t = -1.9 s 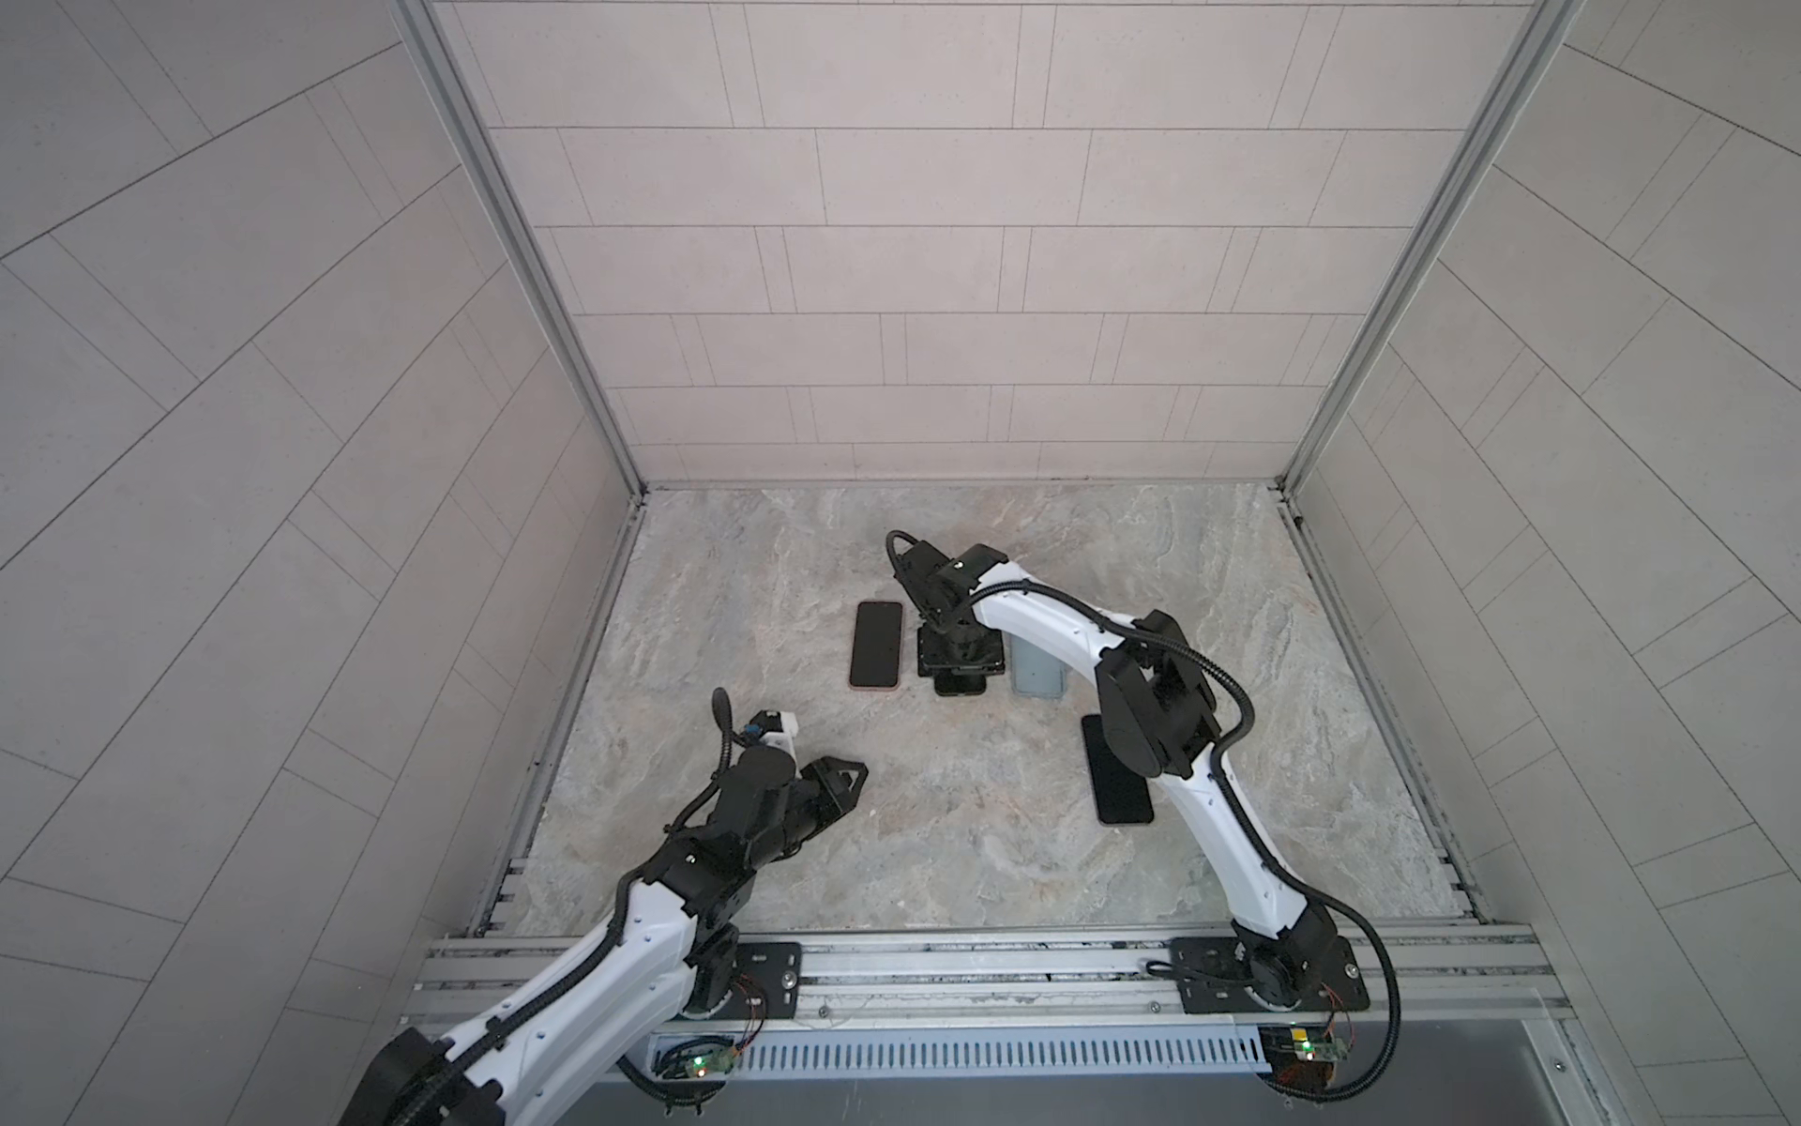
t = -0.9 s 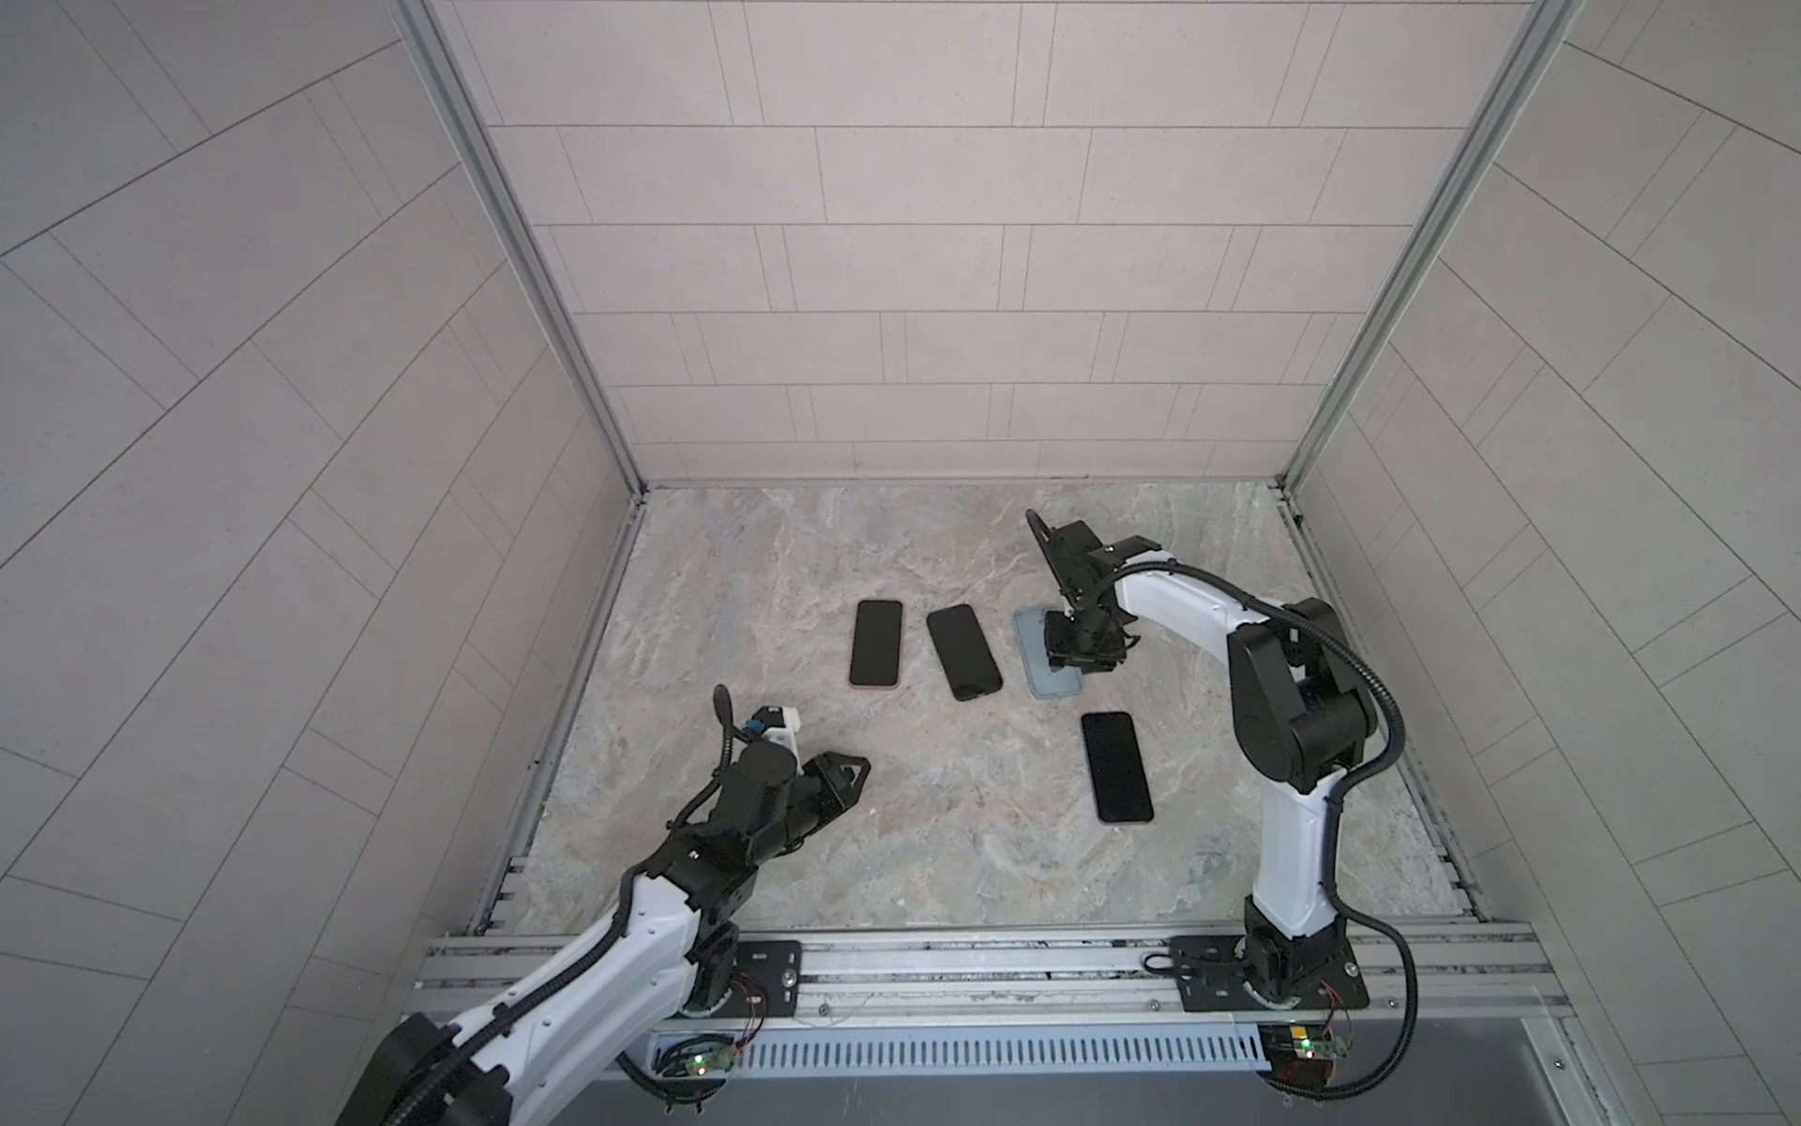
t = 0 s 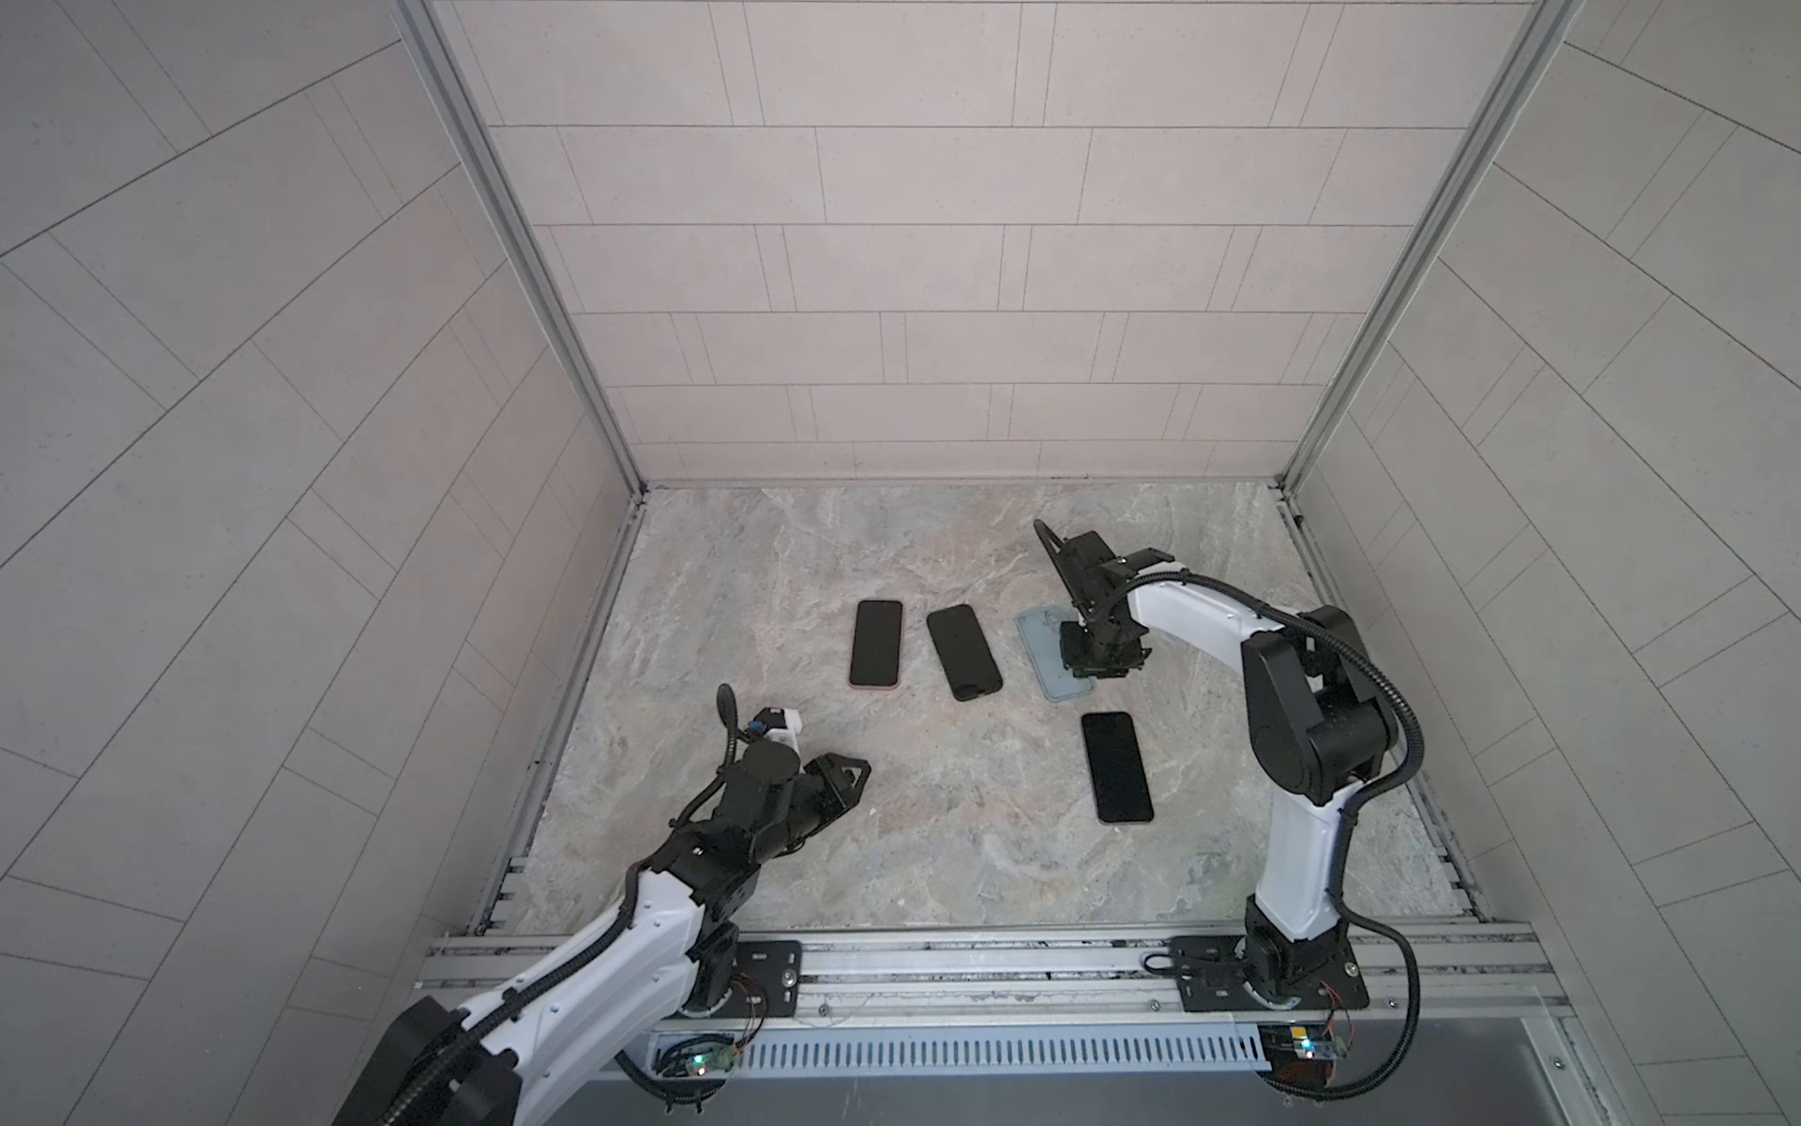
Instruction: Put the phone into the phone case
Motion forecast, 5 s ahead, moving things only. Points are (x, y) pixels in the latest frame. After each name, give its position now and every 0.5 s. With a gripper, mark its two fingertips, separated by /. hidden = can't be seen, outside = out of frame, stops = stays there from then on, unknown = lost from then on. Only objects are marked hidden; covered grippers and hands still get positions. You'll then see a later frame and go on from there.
light blue phone case: (1055, 653) (1055, 653) (1052, 655) (999, 727) (962, 788) stops
black phone: (1117, 766) (1117, 766) (1117, 766) (1117, 766) (1117, 766) (1117, 766) (1117, 766) (1116, 766) (1113, 762) (1083, 762) (988, 785)
right gripper: (1069, 670)/(1092, 673) (1073, 674)/(1096, 677) (1075, 684)/(1096, 687) (1031, 744)/(1052, 763) (995, 790)/(1018, 819) (1011, 754)/(1033, 793) (1047, 754)/(1085, 781) (1081, 790)/(1138, 792) (1094, 786)/(1143, 785) (1072, 790)/(1114, 781) (985, 822)/(1027, 799)

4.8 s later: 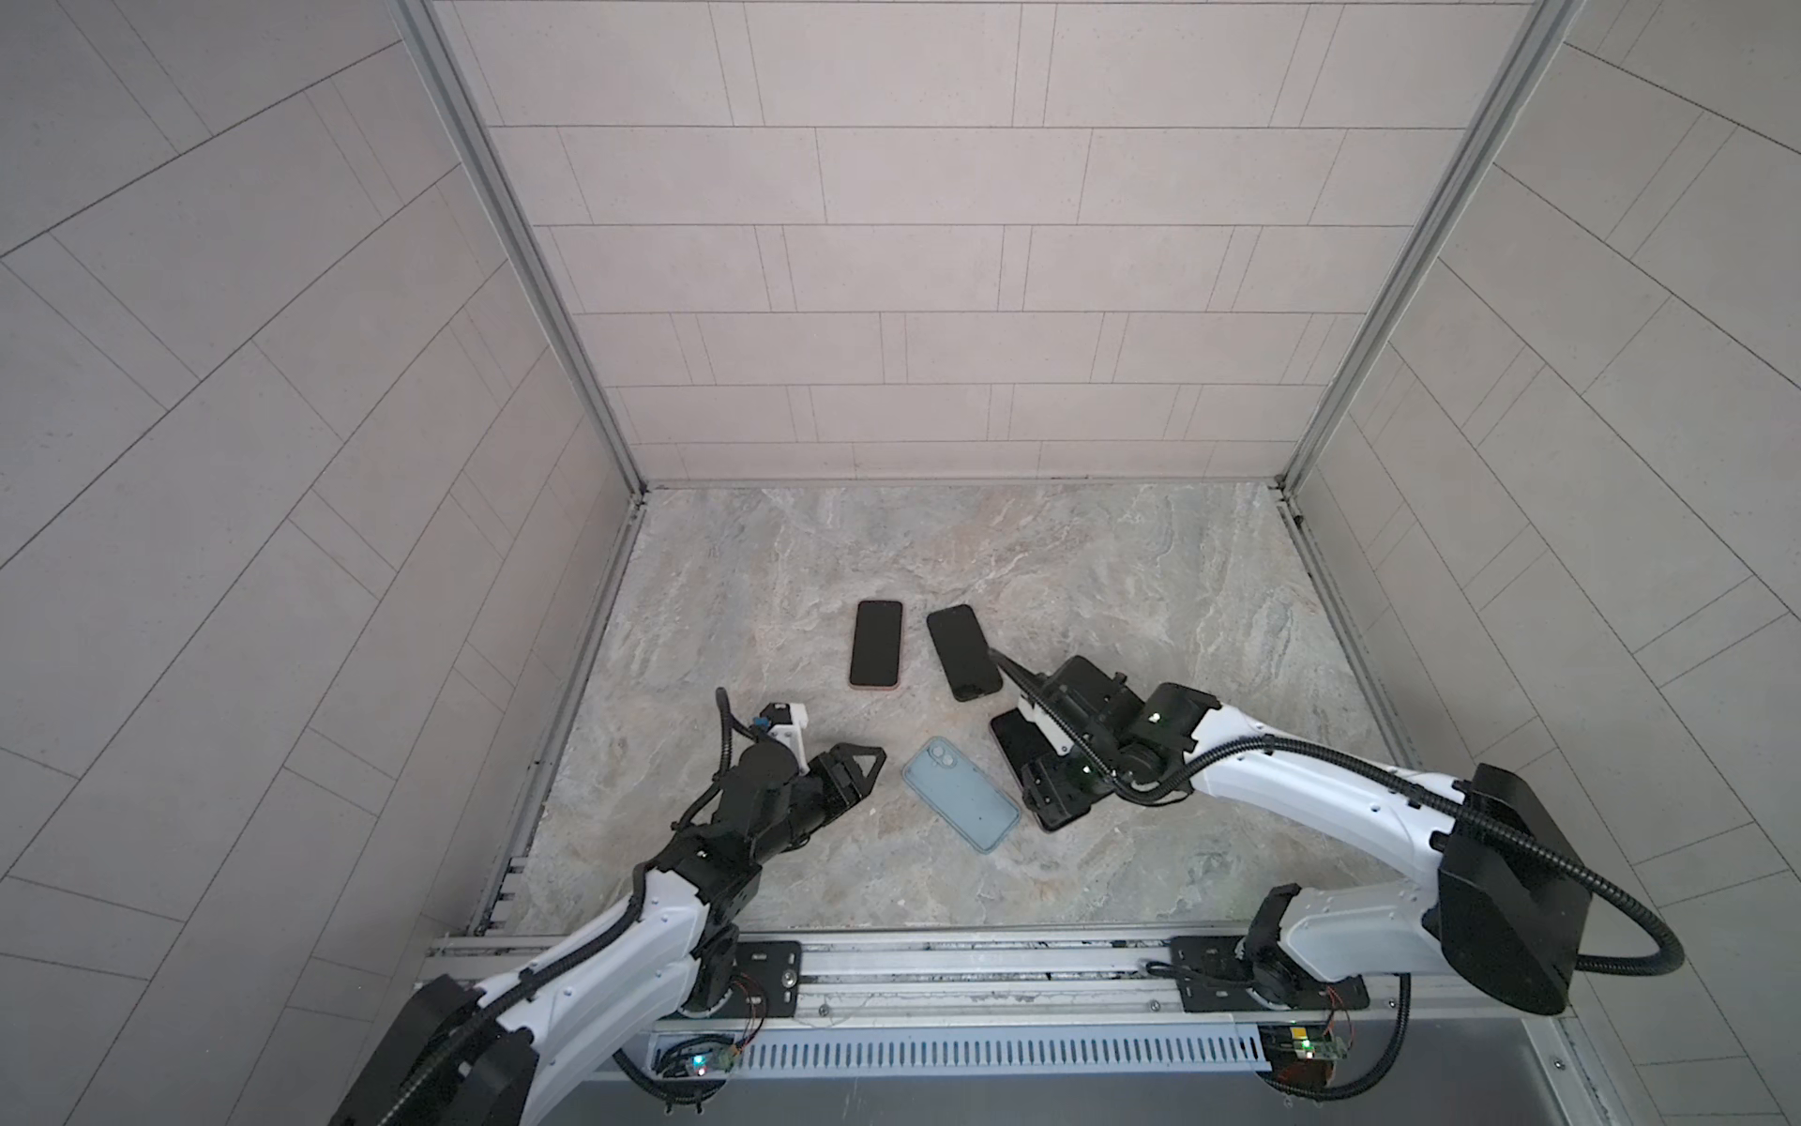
black phone: (1041, 768) (976, 789) (967, 792) (964, 793) (956, 780) (939, 746) (921, 712) (918, 691) (934, 678) (988, 664) (1062, 729)
left gripper: (878, 746)/(886, 754) (911, 742)/(917, 755) (919, 738)/(925, 752) (918, 740)/(924, 754) (909, 730)/(915, 744) (889, 705)/(895, 719) (869, 680)/(875, 694) (865, 663)/(870, 677) (874, 650)/(880, 664) (899, 636)/(906, 650) (892, 732)/(907, 735)
right gripper: (1033, 802)/(1072, 783) (973, 827)/(1015, 805) (962, 830)/(1005, 807) (957, 830)/(1001, 806) (957, 811)/(997, 791) (965, 763)/(991, 757) (973, 715)/(984, 723) (977, 698)/(981, 711) (985, 699)/(988, 710) (1030, 686)/(1035, 700) (1095, 745)/(1094, 761)

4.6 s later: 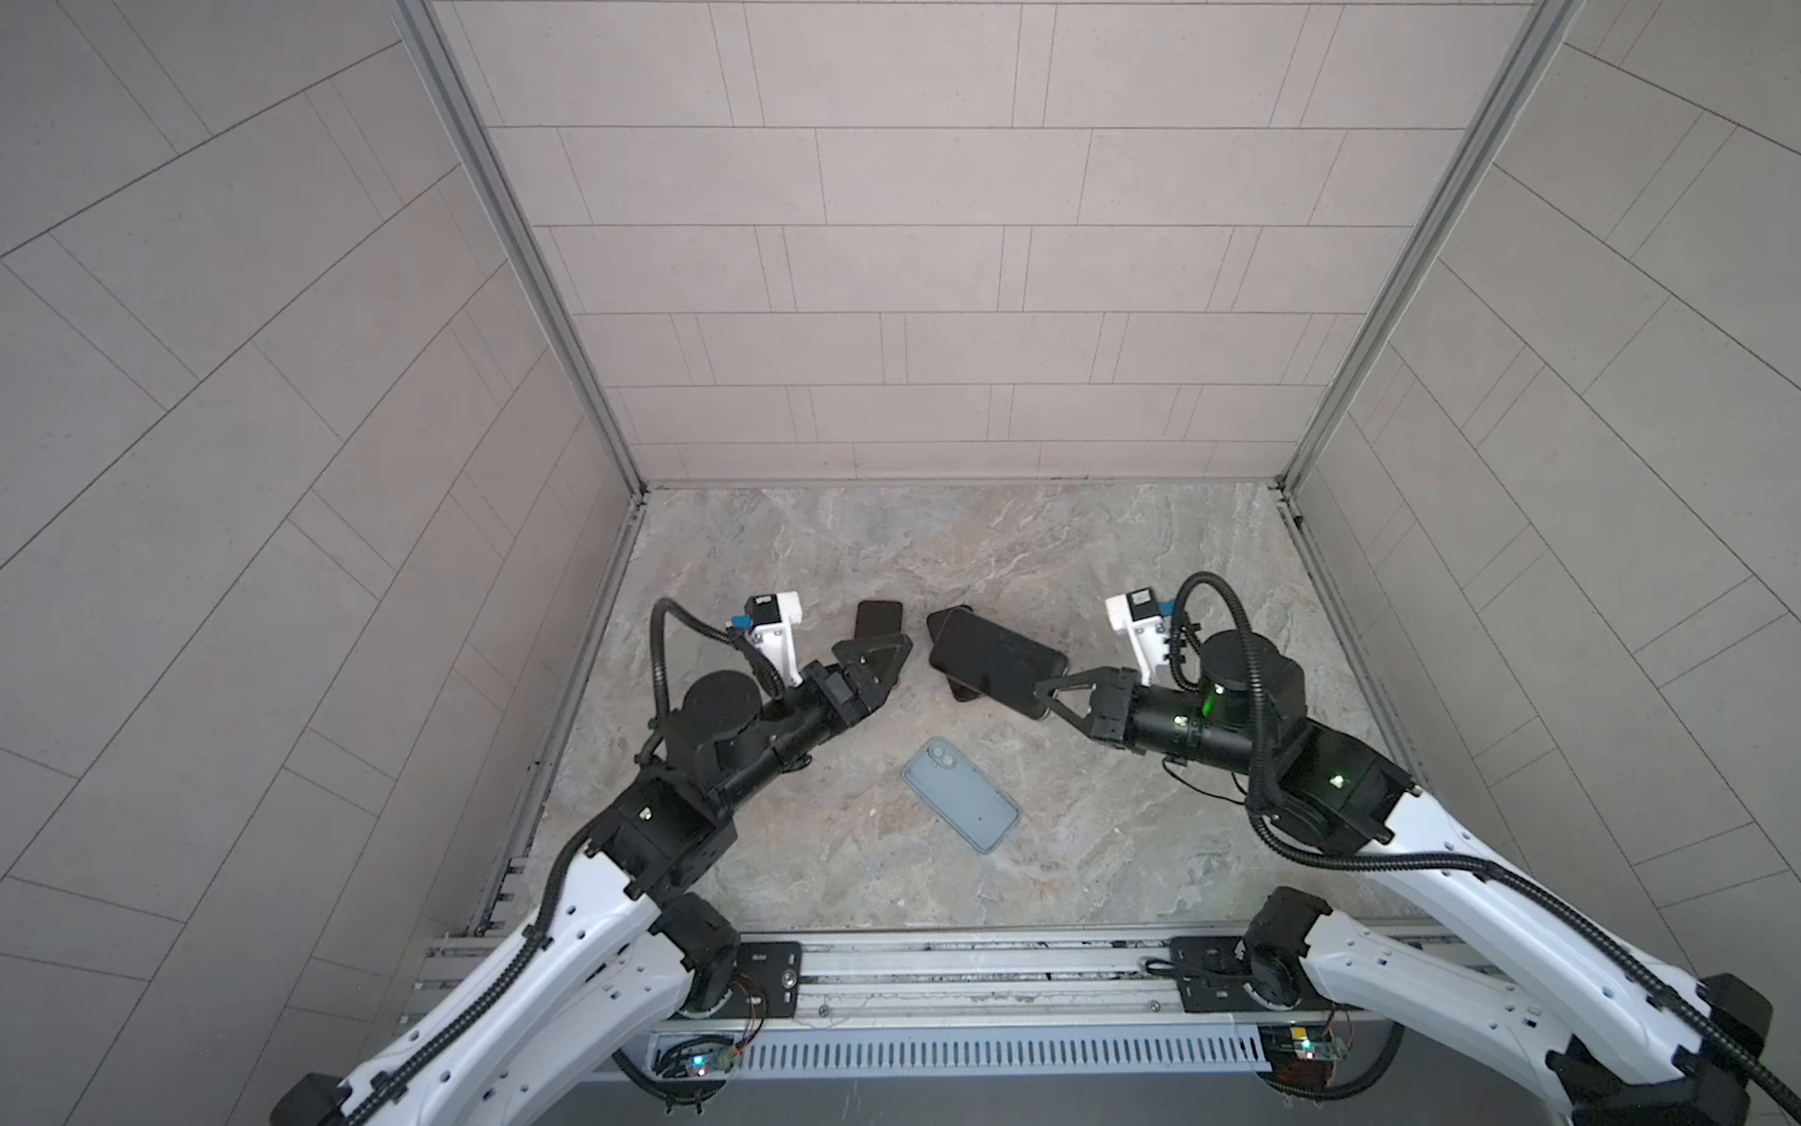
light blue phone case: (962, 794) (962, 794) (969, 781) (977, 768) stops
black phone: (999, 662) (1078, 746) (1076, 740) (1075, 735) (1044, 746) (1002, 752) (995, 747) (991, 748) (986, 749) stops
left gripper: (903, 633)/(912, 647) (889, 757)/(906, 757) (908, 757)/(922, 750) (926, 757)/(937, 743) (918, 744)/(930, 741) (909, 732)/(917, 746) (921, 720)/(927, 732) stops
right gripper: (1038, 684)/(1044, 698) (1109, 760)/(1106, 777) (1106, 754)/(1103, 771) (1103, 749)/(1100, 766) (1076, 753)/(1075, 770) (1041, 746)/(1041, 763) (1027, 741)/(1029, 758) stops

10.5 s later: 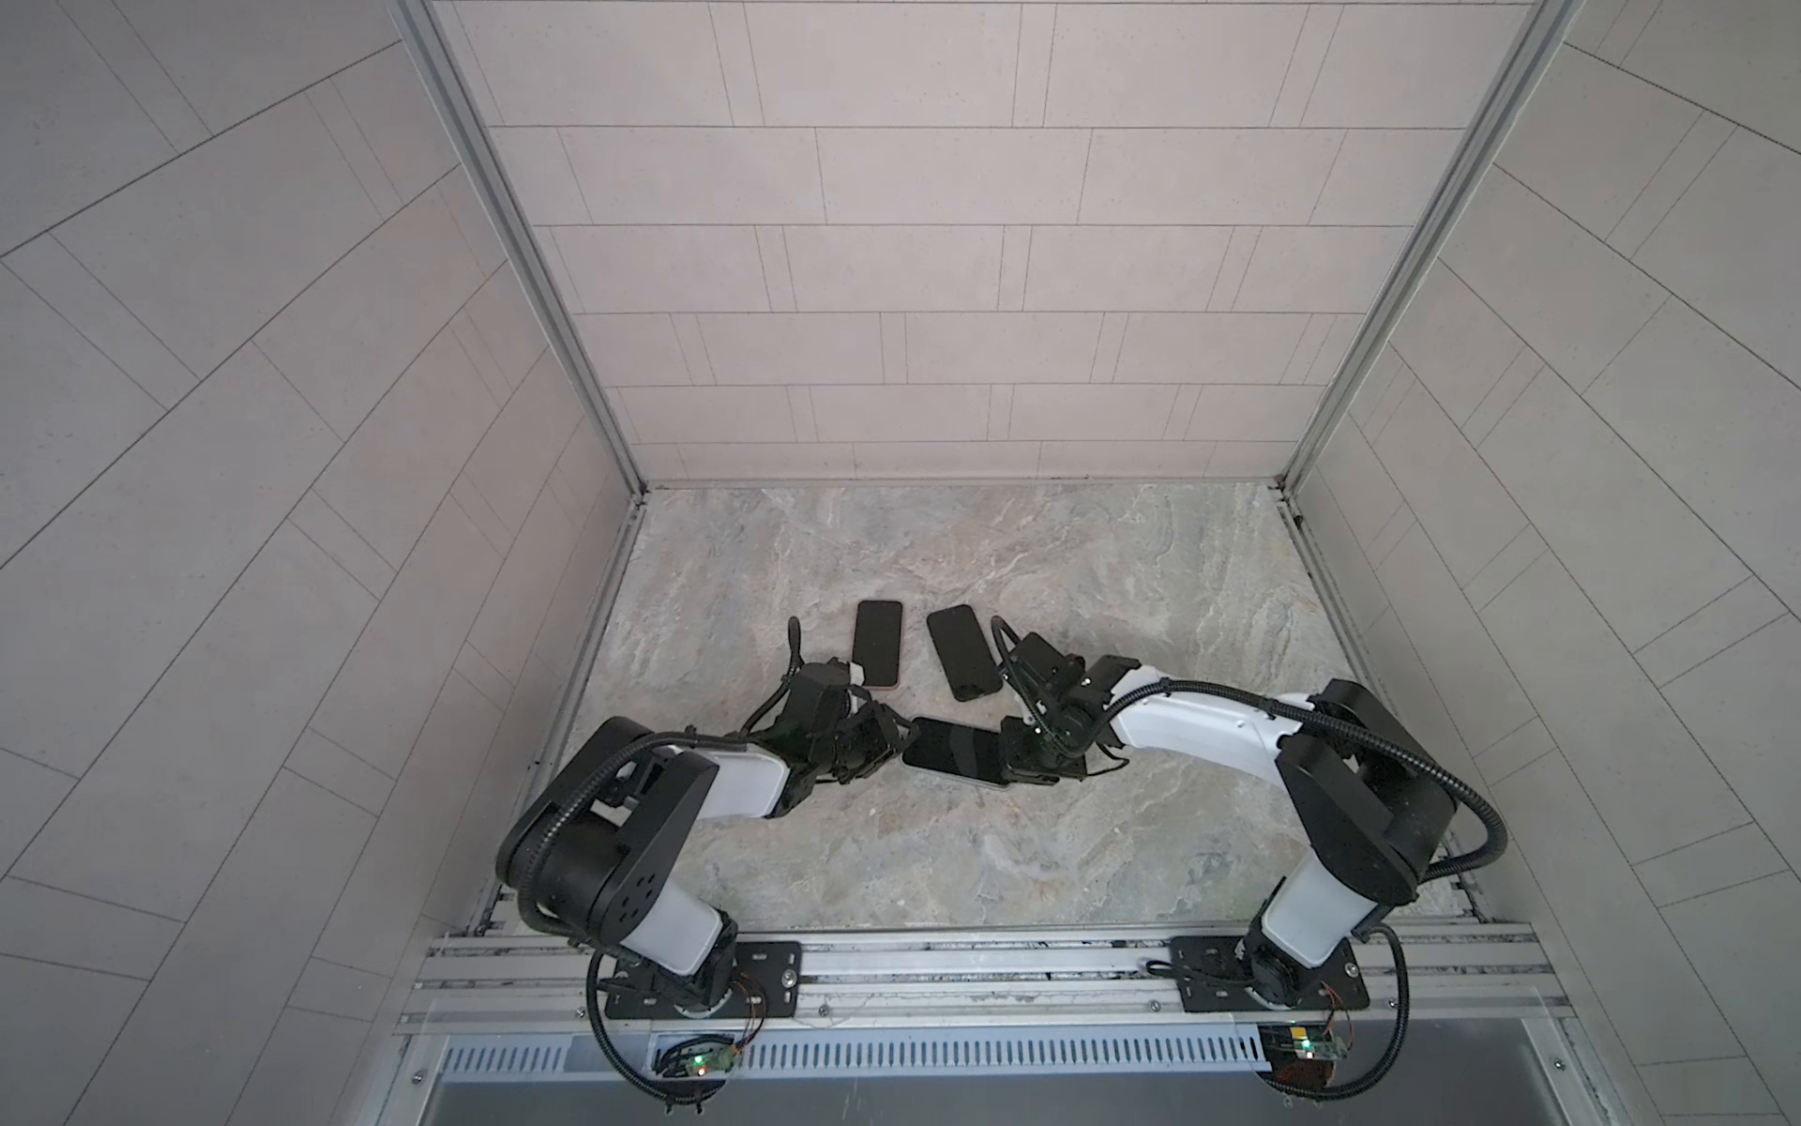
right gripper: (1002, 746)/(1007, 774) (1007, 766)/(1013, 794) (1072, 752)/(1075, 777) (1071, 756)/(1074, 783) (1056, 764)/(1059, 790) (1043, 771)/(1045, 797) (1037, 770)/(1040, 797) (1032, 769)/(1035, 797) (1026, 766)/(1029, 794) (1020, 761)/(1023, 789) (1013, 758)/(1018, 786)

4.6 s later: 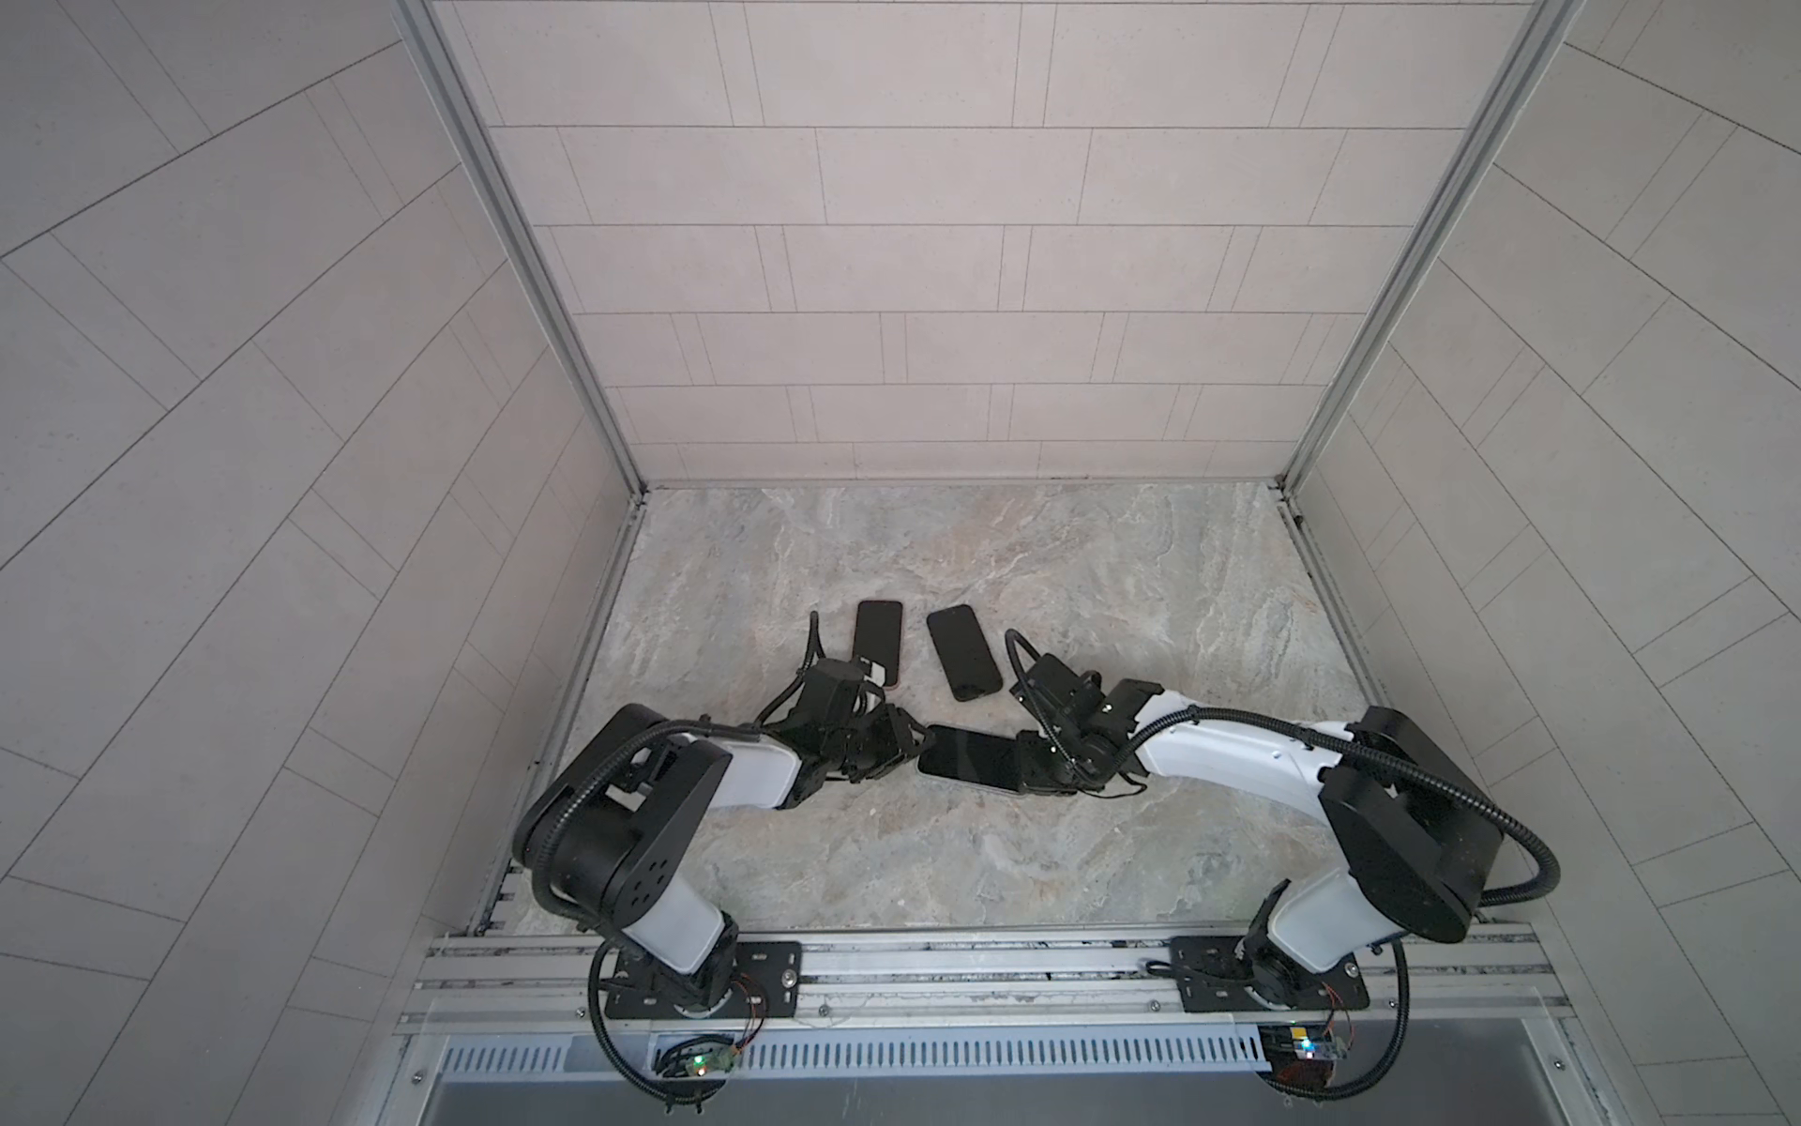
right gripper: (1019, 760)/(1022, 788) (1012, 758)/(1017, 786) (1006, 757)/(1014, 785) (998, 766)/(1006, 794) (962, 764)/(969, 792) (934, 771)/(940, 799) (1016, 752)/(1024, 783) (1053, 735)/(1055, 760) (1041, 738)/(1047, 763) stops

